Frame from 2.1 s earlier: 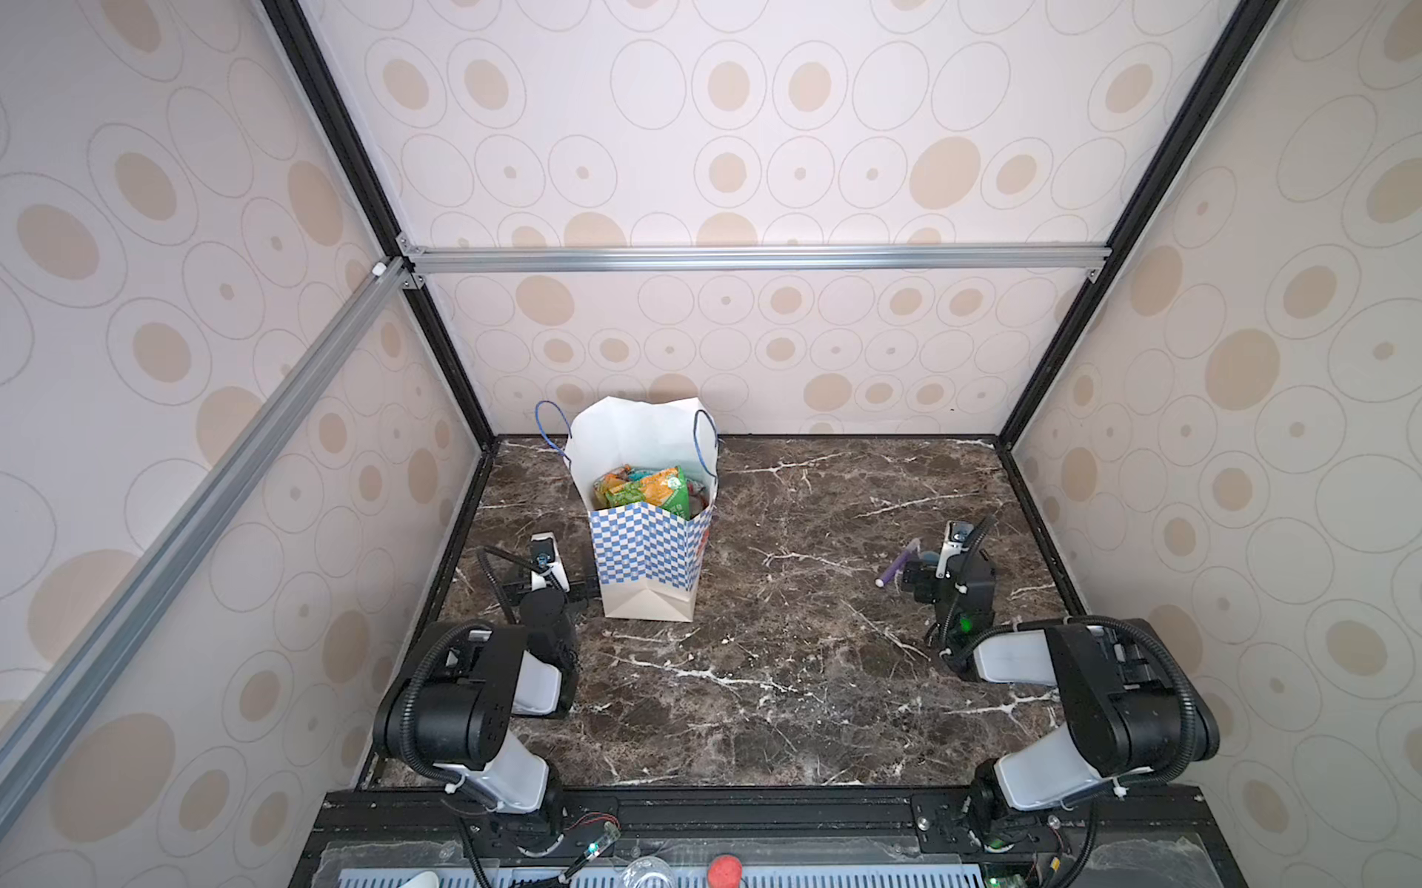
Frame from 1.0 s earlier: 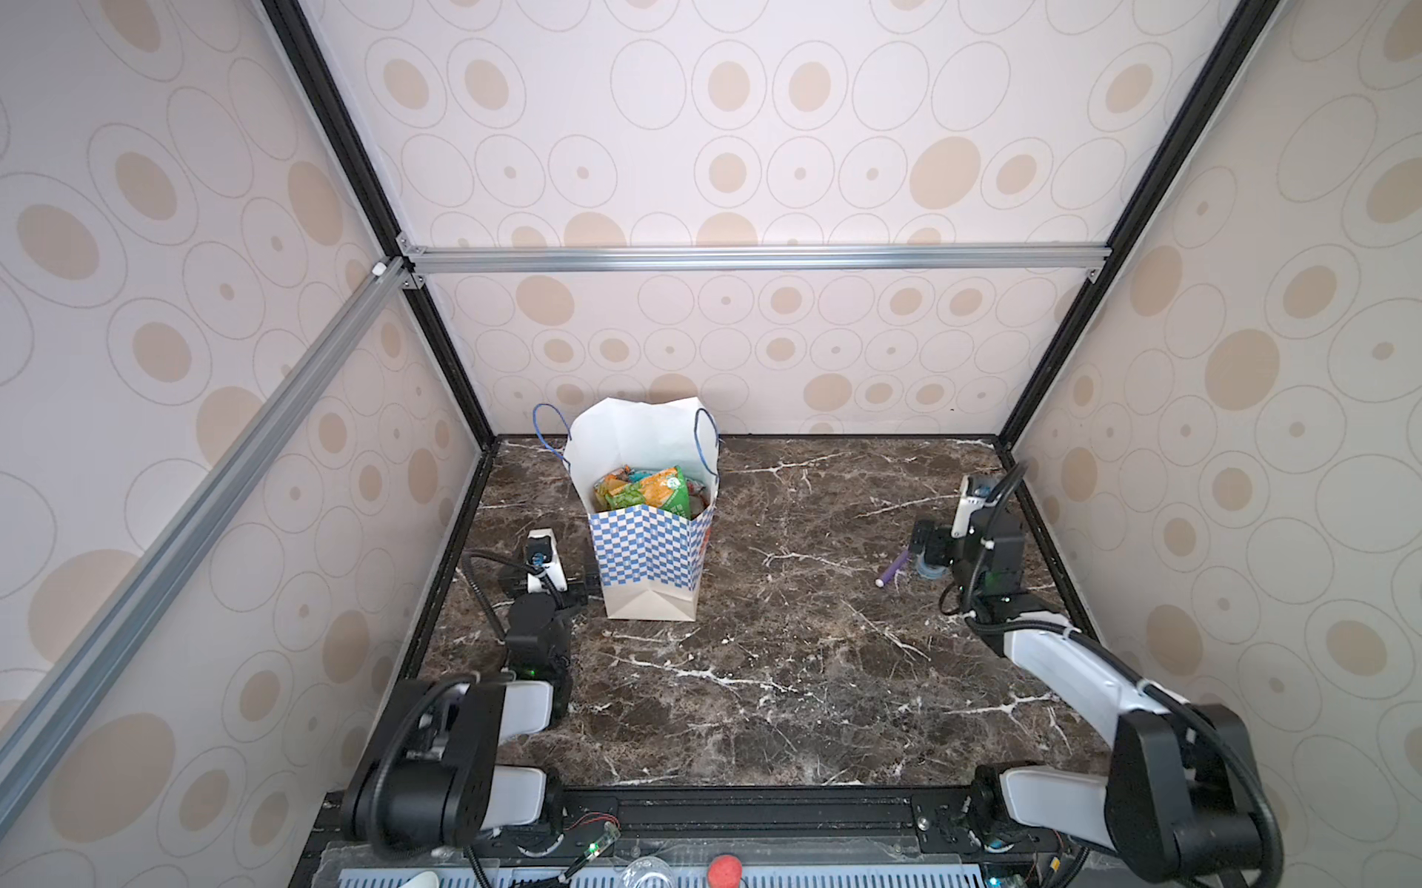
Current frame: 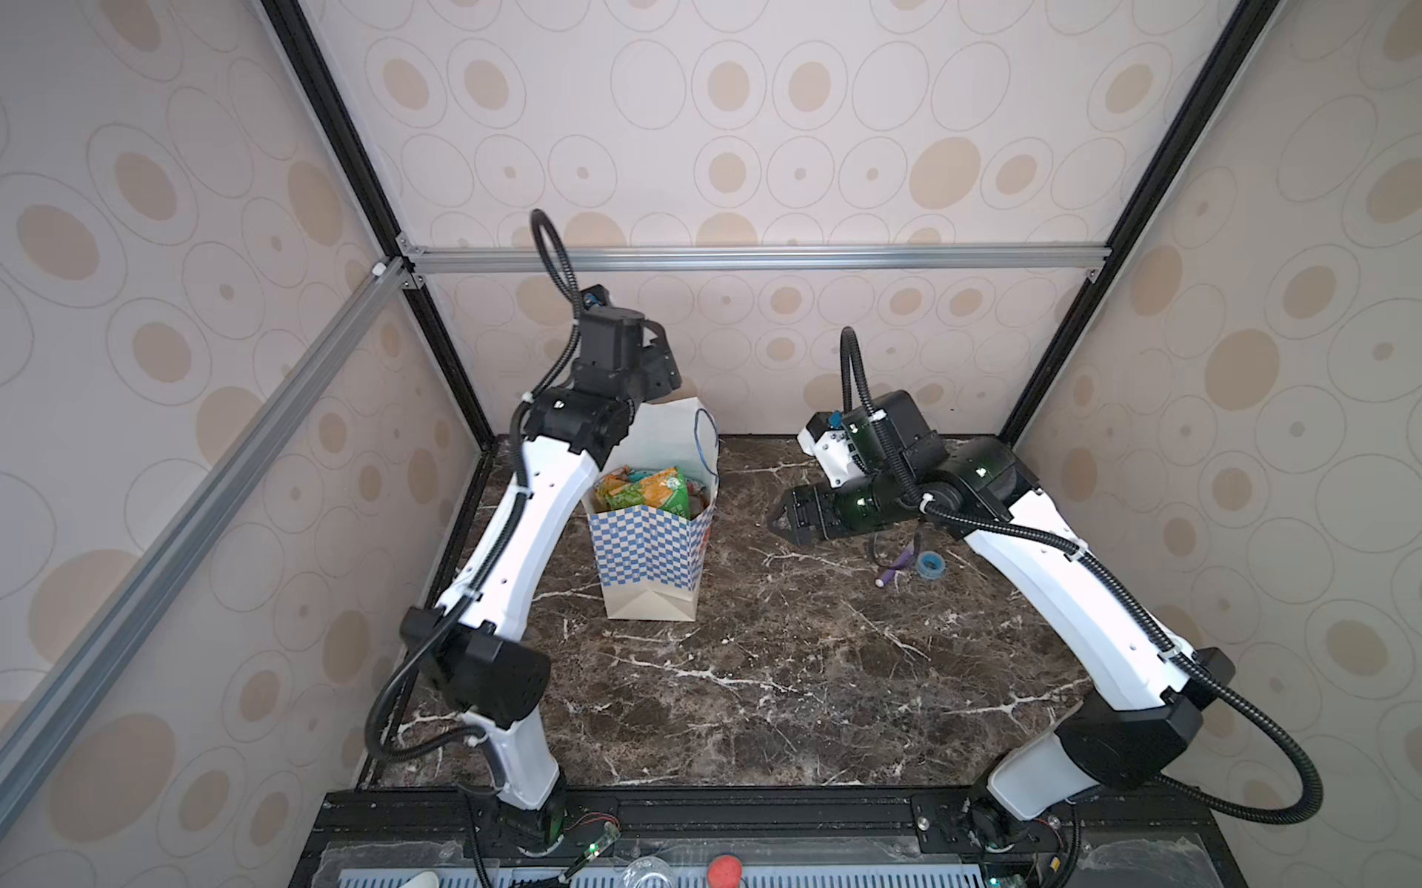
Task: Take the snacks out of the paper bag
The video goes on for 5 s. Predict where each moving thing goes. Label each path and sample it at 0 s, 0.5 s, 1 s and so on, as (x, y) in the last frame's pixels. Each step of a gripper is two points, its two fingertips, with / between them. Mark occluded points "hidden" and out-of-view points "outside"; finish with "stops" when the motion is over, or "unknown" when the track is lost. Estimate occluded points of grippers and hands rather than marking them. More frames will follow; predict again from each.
green and orange snack packet: (653, 493) (653, 493) (651, 494) (650, 489) (641, 460) (644, 402) (686, 339) (790, 403) (805, 493) (808, 573) (812, 584)
left gripper: (651, 369)/(678, 373) (659, 467)/(688, 469) (662, 485)/(684, 487) (659, 473)/(668, 475) (636, 432)/(645, 435) (627, 377)/(635, 380) (650, 319)/(659, 323) (769, 380)/(778, 383) (803, 469)/(812, 471) (801, 541)/(824, 545) (811, 482)/(840, 486)
right gripper: (769, 517)/(780, 535) (774, 524)/(785, 542) (769, 519)/(780, 537) (765, 498)/(776, 517) (748, 481)/(759, 500) (756, 492)/(766, 511) (811, 503)/(820, 523) (872, 545)/(880, 567) (888, 587)/(896, 608) (887, 621)/(896, 641) (874, 602)/(883, 622)

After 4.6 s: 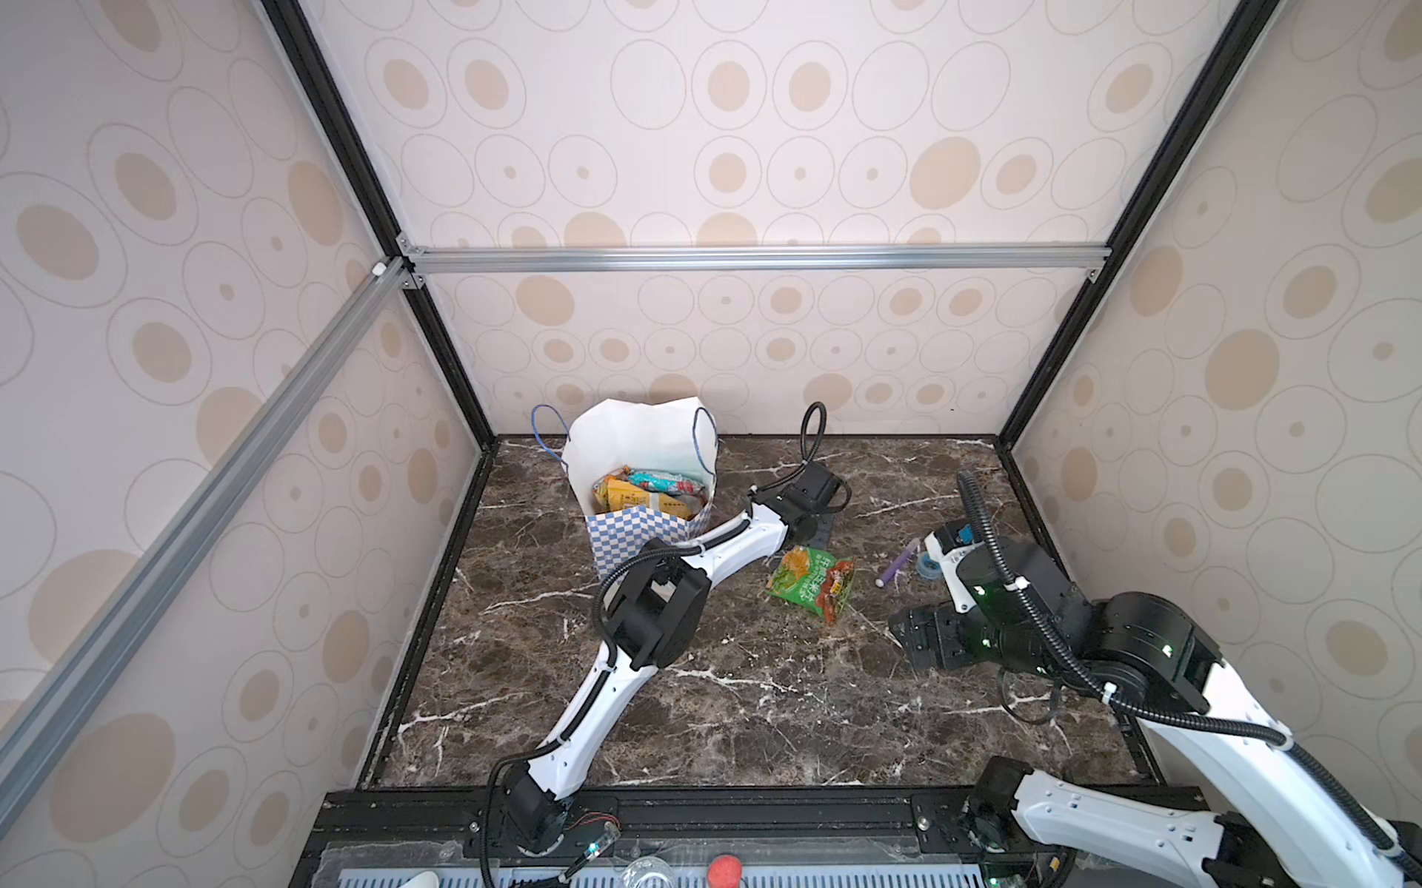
left gripper: (800, 548)/(827, 553) (813, 472)/(843, 476) (782, 403)/(815, 406) (680, 391)/(715, 393) (645, 460)/(678, 462) (656, 508)/(687, 510) (669, 525)/(690, 527) (674, 525)/(686, 527) (670, 518)/(678, 521) (656, 490)/(665, 493) (649, 471)/(658, 473)
right gripper: (886, 624)/(895, 644) (872, 599)/(881, 619) (839, 554)/(848, 574) (784, 503)/(794, 522) (769, 516)/(780, 534) (770, 519)/(781, 537) (770, 525)/(781, 543) (771, 529)/(782, 547) (773, 529)/(784, 546) (775, 524)/(786, 542) (777, 516)/(788, 534)

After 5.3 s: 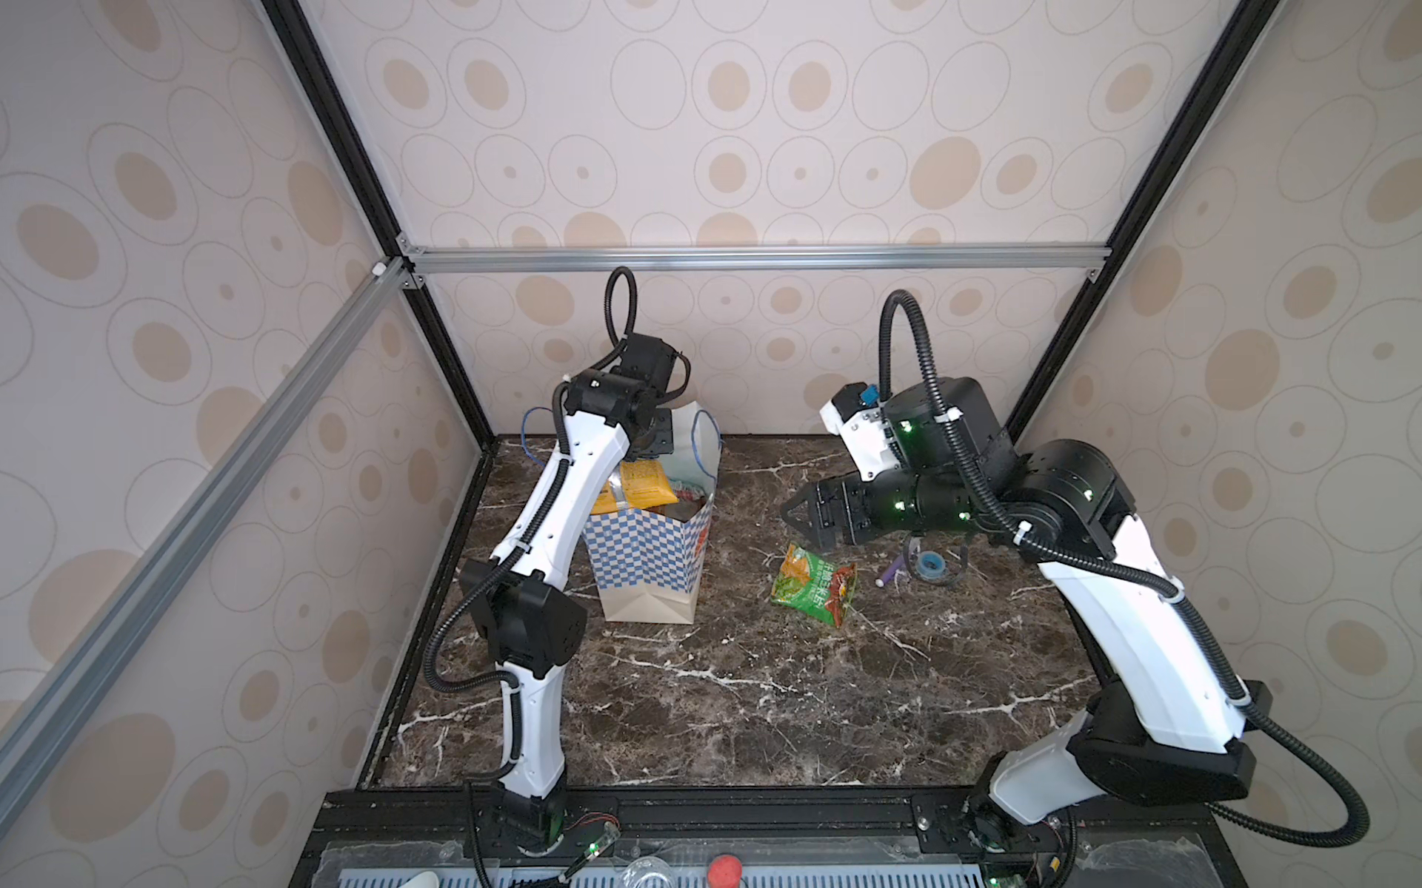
yellow snack packet: (629, 486) (620, 447) (639, 417) (753, 487) (763, 613) (761, 641) (769, 645) stops
left gripper: (644, 460)/(653, 462) (626, 411)/(635, 413) (638, 375)/(647, 379) (763, 449)/(772, 453) (794, 585)/(802, 590) (785, 617)/(798, 621) (790, 614)/(813, 618) (814, 546)/(846, 550) (800, 427)/(836, 431) (660, 408)/(697, 409) (603, 440)/(636, 434)
right gripper: (778, 511)/(789, 528) (792, 494)/(803, 514) (839, 526)/(848, 548) (913, 589)/(920, 611) (939, 622)/(945, 645) (928, 636)/(935, 658) (913, 627)/(919, 650) (892, 586)/(899, 609) (864, 539)/(873, 563) (798, 506)/(807, 527) (757, 504)/(768, 522)

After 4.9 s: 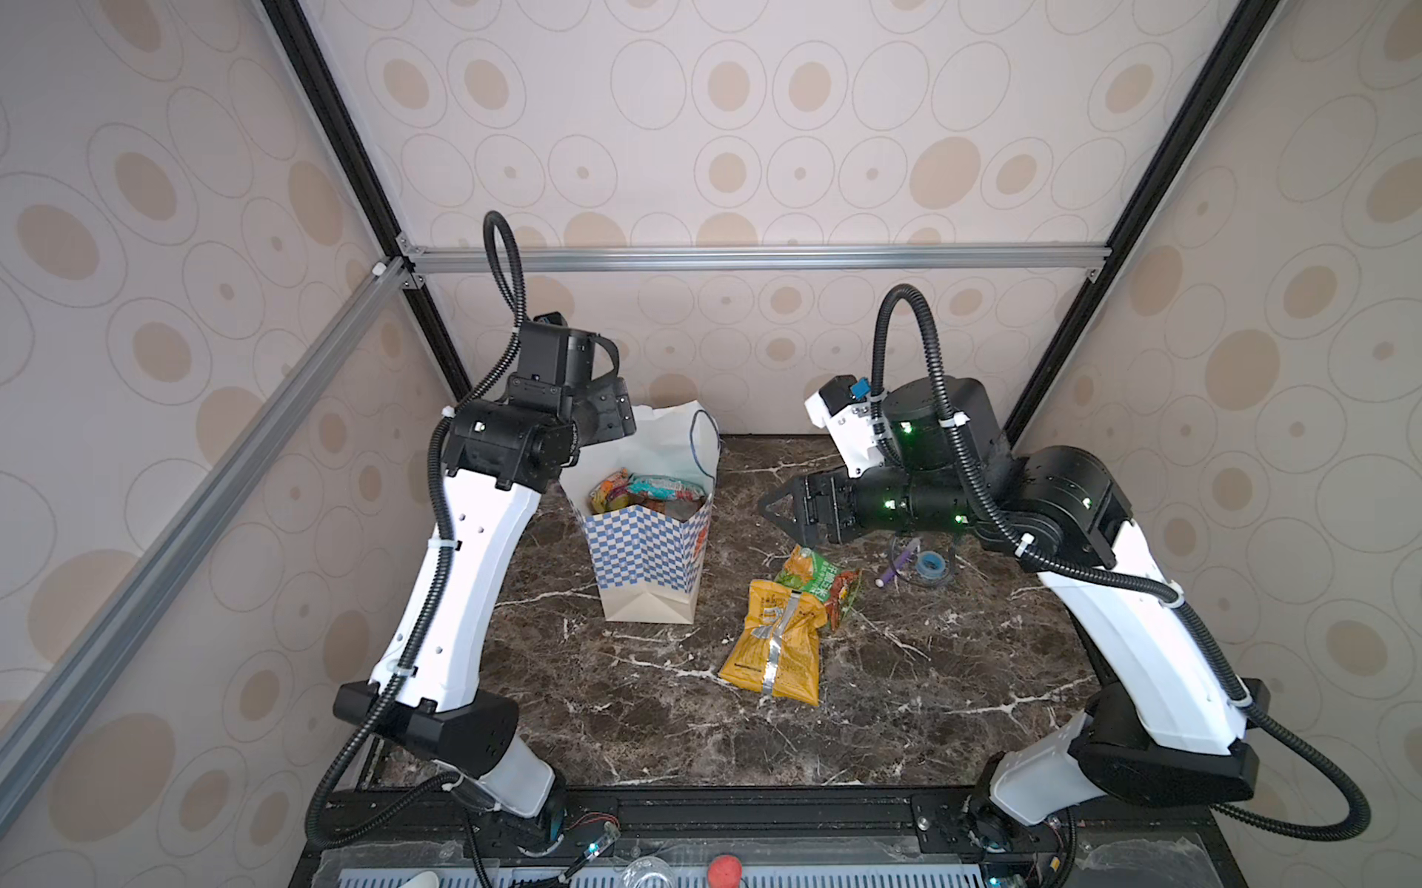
blue checkered paper bag: (642, 513) (642, 513) (641, 513) (641, 512) (646, 510) (654, 506) (659, 502) (667, 491) stops
orange snack packet: hidden hidden hidden hidden hidden hidden hidden hidden (670, 498) (665, 478) (659, 451)
teal snack packet: (651, 491) (651, 491) (652, 493) (653, 497) hidden hidden hidden hidden hidden (638, 469) (627, 441)
left gripper: (600, 435)/(633, 428) (624, 475)/(655, 468) (632, 519)/(662, 515) (635, 521)/(662, 519) (645, 519)/(661, 518) (654, 511)/(663, 511) (658, 504)/(667, 504) (660, 493)/(668, 493) (657, 476)/(666, 476) (651, 454)/(660, 454) (640, 428)/(649, 428)
right gripper: (755, 504)/(767, 522) (764, 506)/(775, 524) (778, 515)/(790, 533) stops

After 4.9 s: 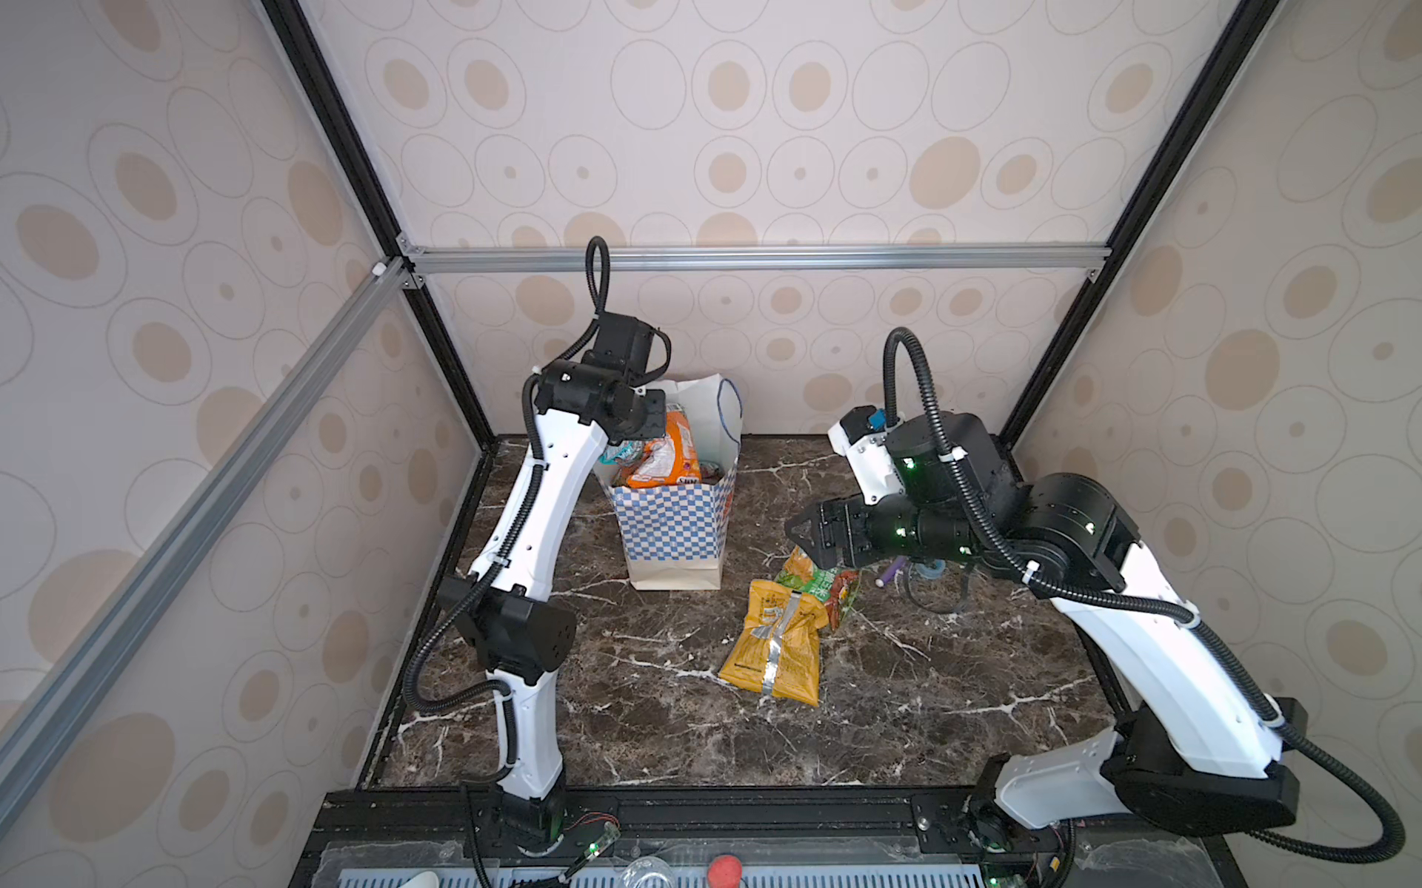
orange snack packet: (660, 455) (658, 433) (656, 390) (654, 487) (666, 595) (686, 631) (700, 626) stops
teal snack packet: (629, 446) (620, 420) (600, 375) (600, 471) (620, 581) (641, 621) (655, 620) stops
left gripper: (642, 433)/(651, 433) (633, 411)/(642, 411) (620, 370)/(629, 376) (616, 468)/(625, 475) (628, 578)/(637, 585) (646, 615)/(655, 623) (661, 603)/(674, 615) (658, 576)/(676, 593) (652, 510)/(676, 530) (666, 392)/(689, 407) (672, 431)/(698, 434)
right gripper: (782, 526)/(793, 544) (778, 522)/(789, 539) (789, 499)/(798, 519) (794, 504)/(803, 524) (795, 516)/(804, 536) (791, 541)/(801, 560) (775, 580)/(786, 598) (771, 574)/(782, 592) (768, 561)/(779, 579) (771, 547)/(781, 565) (790, 541)/(800, 560)

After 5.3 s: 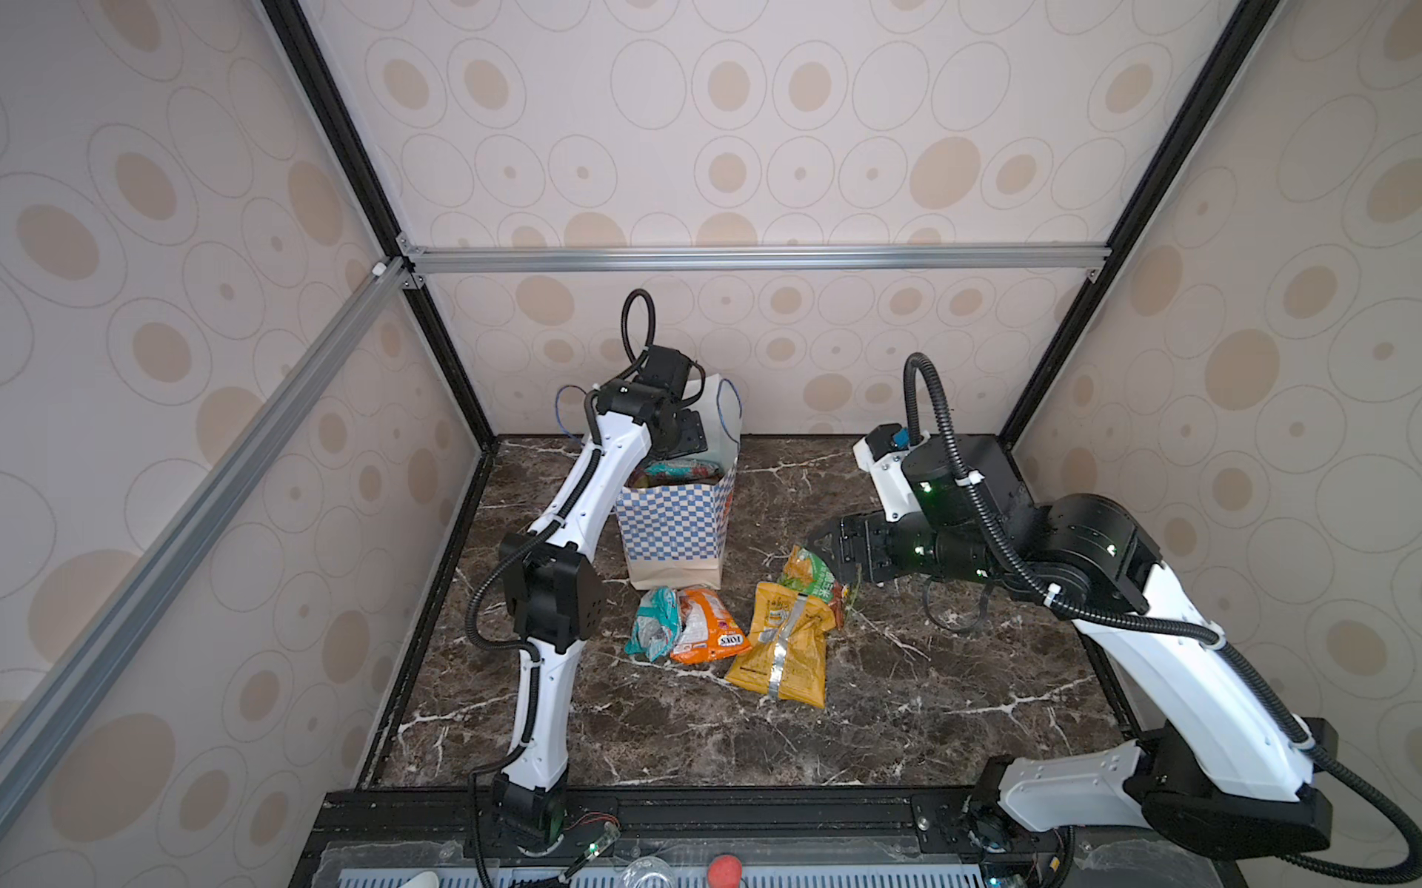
green and white snack packet: hidden hidden hidden hidden hidden hidden hidden (678, 410) (673, 382) (611, 370) (529, 480)
left gripper: (675, 455)/(704, 451) (682, 481)/(710, 477) (687, 495)/(711, 491) (692, 495)/(706, 493) (691, 484)/(700, 484) (686, 465)/(695, 465) (678, 445)/(687, 445) (671, 424)/(680, 424) (664, 402)/(673, 402) (610, 405)/(619, 408) (540, 519)/(549, 524)
right gripper: (802, 537)/(811, 557) (816, 539)/(825, 558) (825, 539)/(834, 559) (826, 539)/(835, 559) (822, 539)/(831, 559) (816, 539)/(825, 559) (813, 539)/(822, 559) (808, 536)/(817, 556) (802, 528)/(811, 548) (789, 528)/(799, 548) (773, 544)/(784, 564)

